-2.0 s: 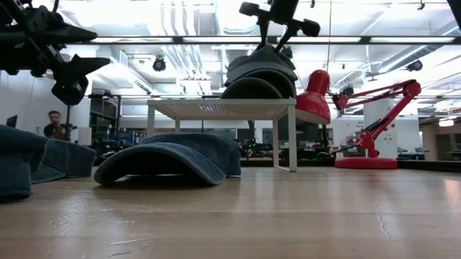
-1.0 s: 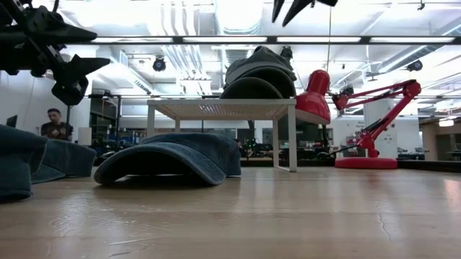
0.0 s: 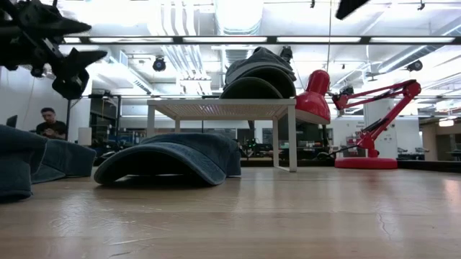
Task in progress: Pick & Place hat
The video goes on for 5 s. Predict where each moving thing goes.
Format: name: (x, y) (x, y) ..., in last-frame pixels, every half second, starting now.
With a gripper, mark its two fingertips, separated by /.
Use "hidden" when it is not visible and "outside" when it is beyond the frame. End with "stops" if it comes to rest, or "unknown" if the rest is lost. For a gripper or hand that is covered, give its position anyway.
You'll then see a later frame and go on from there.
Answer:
blue denim cap: (50, 160) (50, 160) (50, 160) (50, 160) (50, 160) (50, 160) (50, 160) (50, 160) (50, 160) (52, 165) (59, 165)
robot's left gripper: (103, 54)/(88, 31) (115, 34)/(102, 8) (115, 51)/(111, 28) (76, 81)/(88, 63) (78, 87)/(90, 70) (79, 88)/(91, 70) (66, 90)/(81, 73) (19, 105)/(49, 100) outside/(9, 140) outside/(10, 183) (6, 193)/(10, 193)
robot's right gripper: (336, 20)/(337, 20) (356, 21)/(356, 21) (354, 15)/(354, 15) (355, 16)/(355, 16) (363, 27)/(363, 27) outside (389, 1)/(389, 1) (390, 17)/(390, 17) (390, 11)/(390, 11) stops

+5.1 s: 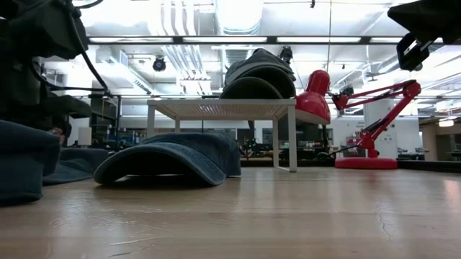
blue denim cap: (61, 165) (77, 116) (94, 67) (129, 38) (162, 40) (179, 72) (186, 87) stops
robot's left gripper: (12, 191)/(15, 190) (60, 140)/(63, 139) (101, 62)/(103, 61) (132, 21)/(134, 19) (162, 37)/(163, 36) (178, 75)/(179, 75) (188, 86)/(189, 85) (192, 87)/(194, 86) (191, 87)/(197, 84) (190, 81)/(202, 76) (187, 73)/(199, 68)

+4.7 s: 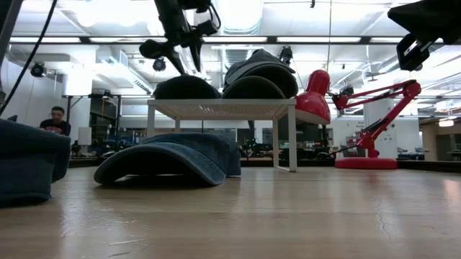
robot's left gripper: (188, 74)/(200, 69) (188, 74)/(199, 69) (192, 50)/(203, 42) (169, 9)/outside outside outside outside outside outside outside outside

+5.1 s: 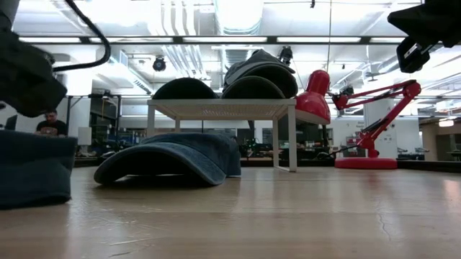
blue denim cap: (33, 169) hidden hidden hidden hidden hidden (197, 41) (196, 45) (193, 51) (190, 57) (189, 59)
robot's left gripper: outside outside outside outside outside outside (186, 23)/(186, 23) (189, 39)/(189, 39) (189, 51)/(189, 51) (185, 49)/(185, 49) (177, 51)/(177, 51)

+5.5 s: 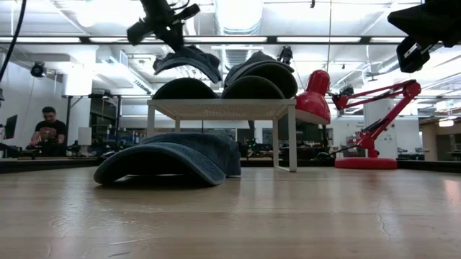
blue denim cap: (188, 62) (190, 67) (192, 71) (193, 73) (191, 77) stops
robot's left gripper: (184, 52)/(184, 52) (190, 64)/(190, 64) (191, 63)/(192, 63) (191, 60)/(200, 52) (183, 33)/(192, 23) outside outside (165, 39)/(190, 29) (144, 91)/(171, 88) (141, 111)/(170, 109) (153, 134)/(179, 131)

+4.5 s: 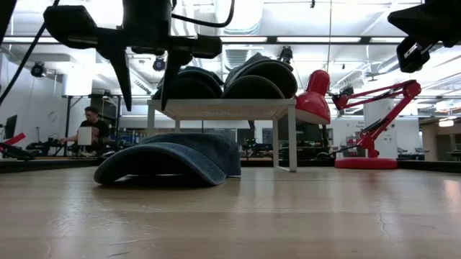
blue denim cap: (171, 158) (172, 159) (173, 160) (174, 160) (179, 144) (181, 98) (192, 49) (234, 14) hidden hidden (218, 6)
robot's left gripper: (141, 111)/(170, 109) (153, 134)/(179, 131) (159, 153)/(184, 149) (171, 154)/(176, 153) (181, 152)/(181, 152) (174, 106)/(174, 106) (175, 16)/(175, 16) outside outside outside outside

